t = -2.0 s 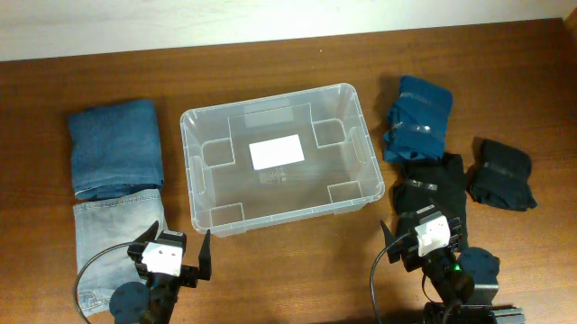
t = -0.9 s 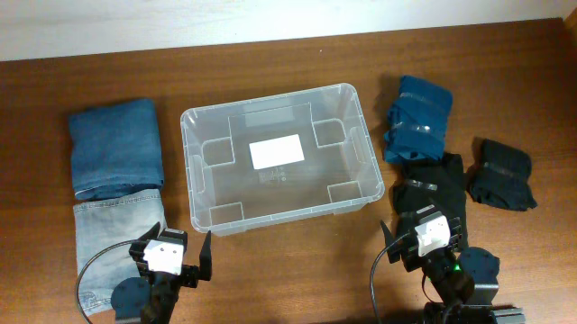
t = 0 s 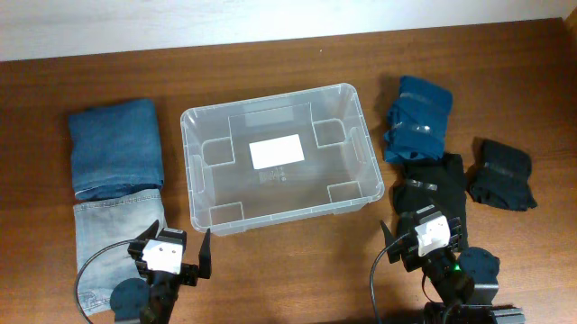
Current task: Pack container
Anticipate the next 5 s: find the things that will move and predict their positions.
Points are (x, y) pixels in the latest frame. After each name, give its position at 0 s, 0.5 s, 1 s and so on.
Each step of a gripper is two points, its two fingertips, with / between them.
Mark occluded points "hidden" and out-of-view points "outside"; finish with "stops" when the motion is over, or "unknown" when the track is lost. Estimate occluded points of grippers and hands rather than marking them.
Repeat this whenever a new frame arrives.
folded dark blue jeans: (116, 148) (116, 148) (116, 148) (116, 148) (116, 148) (116, 148) (117, 148) (117, 148) (106, 143) (71, 96) (234, 99)
robot's left gripper: (159, 222)/(207, 230) (151, 212)/(201, 219) (100, 183)/(160, 174) (51, 142)/(110, 120) outside/(30, 150) (47, 177)/(63, 149) (81, 169)/(96, 145) (89, 162)/(89, 161) (80, 147)/(82, 144) (42, 101)/(46, 97) (211, 99)/(217, 95)

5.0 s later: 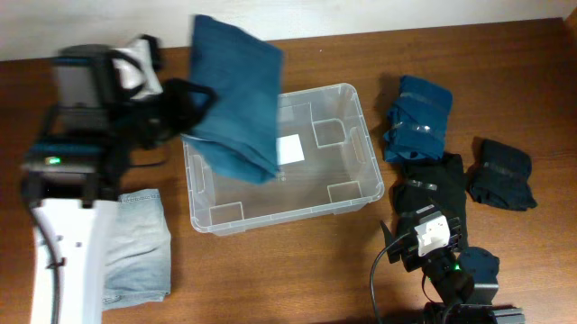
folded dark blue jeans: (234, 99) (303, 129) (306, 139) (309, 150) (307, 159) stops
folded light blue jeans: (122, 250) (122, 250) (122, 250) (122, 250) (122, 250) (122, 250) (122, 250) (123, 250) (123, 250) (134, 247) (138, 235)
robot's left gripper: (211, 99)/(217, 95) (284, 122)/(291, 118) (306, 139)/(312, 134) (302, 151)/(308, 147) (251, 145)/(279, 122) (80, 205)/(114, 165) (47, 277)/(71, 233) (82, 303)/(100, 261) (76, 276)/(92, 241) (101, 251)/(117, 230) (108, 226)/(110, 224)

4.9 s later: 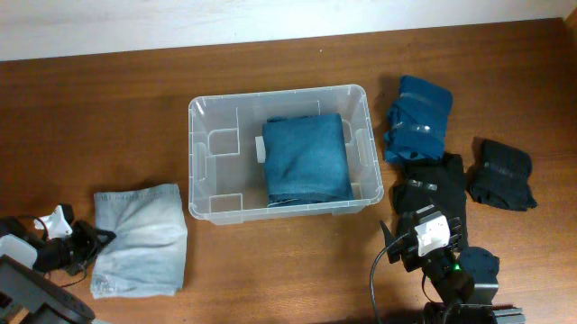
folded light blue jeans: (140, 241) (135, 218) (138, 213) (140, 213) (140, 213) (140, 213) (144, 215) (146, 215) (152, 213) (158, 217) (117, 188)
robot's left gripper: (109, 237)/(111, 234) (96, 212)/(98, 208) (107, 239)/(114, 219) (103, 251)/(113, 228) (106, 233)/(120, 217) (110, 229)/(124, 214) (120, 235)/(130, 222) (121, 243)/(130, 224) (128, 226)/(134, 216) (133, 224)/(134, 222) (88, 185)/(89, 183)

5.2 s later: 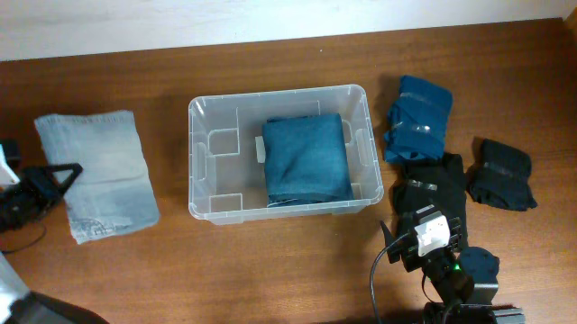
folded light blue jeans: (99, 176) (129, 132) (225, 127) (260, 139) (255, 150) (249, 156) (246, 157) stops
robot's left gripper: (75, 168)/(77, 166) (105, 131)/(107, 130) (222, 115)/(226, 115) (250, 128)/(254, 126) (224, 145)/(229, 142) (194, 135)/(209, 128) (211, 113)/(227, 110) (221, 126)/(240, 126) (258, 160)/(273, 163) (253, 160)/(270, 164) (248, 172)/(267, 179)

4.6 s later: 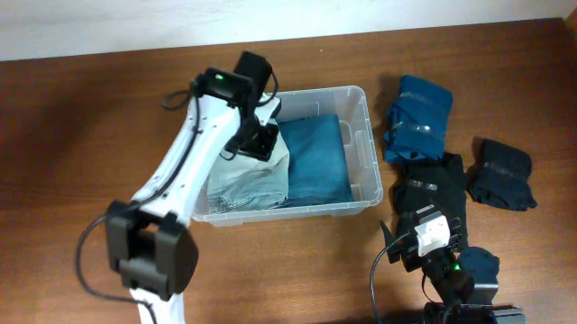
robot's left gripper: (251, 151)/(269, 156) (253, 188)/(270, 194) (249, 163)/(267, 169) (255, 110)/(274, 117) (256, 133)/(273, 139) (232, 100)/(254, 108) (43, 115)/(82, 105) outside outside stops
robot's right gripper: (382, 222)/(424, 203) (382, 222)/(424, 203) (382, 222)/(424, 203) (382, 222)/(424, 203) (382, 222)/(424, 203) (382, 222)/(424, 203) (382, 222)/(424, 203) (376, 216)/(417, 194) (368, 223)/(399, 212) (404, 173)/(444, 174) (418, 89)/(459, 103)

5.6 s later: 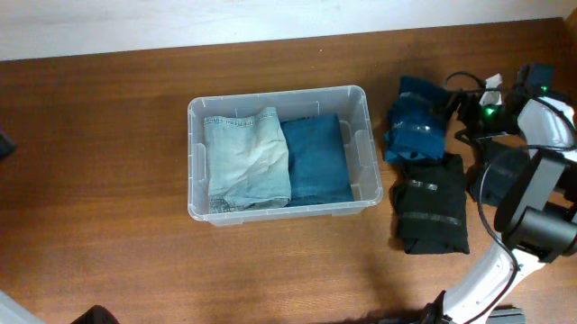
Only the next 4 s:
clear plastic bin: (284, 155) (284, 155) (284, 155) (284, 155) (284, 155) (286, 156) (290, 158) (286, 157) (272, 154)
folded light blue jeans: (248, 161) (248, 161) (248, 161) (248, 161) (248, 162) (251, 164) (258, 168) (254, 168) (241, 166)
blue taped clothing bundle: (418, 120) (416, 117) (398, 94) (380, 72) (267, 125) (242, 155) (251, 161) (247, 161) (233, 160)
robot's right gripper: (428, 111)/(451, 133) (415, 123)/(434, 137) (422, 136)/(426, 139) (384, 91)/(389, 92) (255, 129)/(260, 130) (249, 165)/(262, 168) (268, 135)/(290, 137) (253, 157)/(257, 157) (215, 147)/(232, 150)

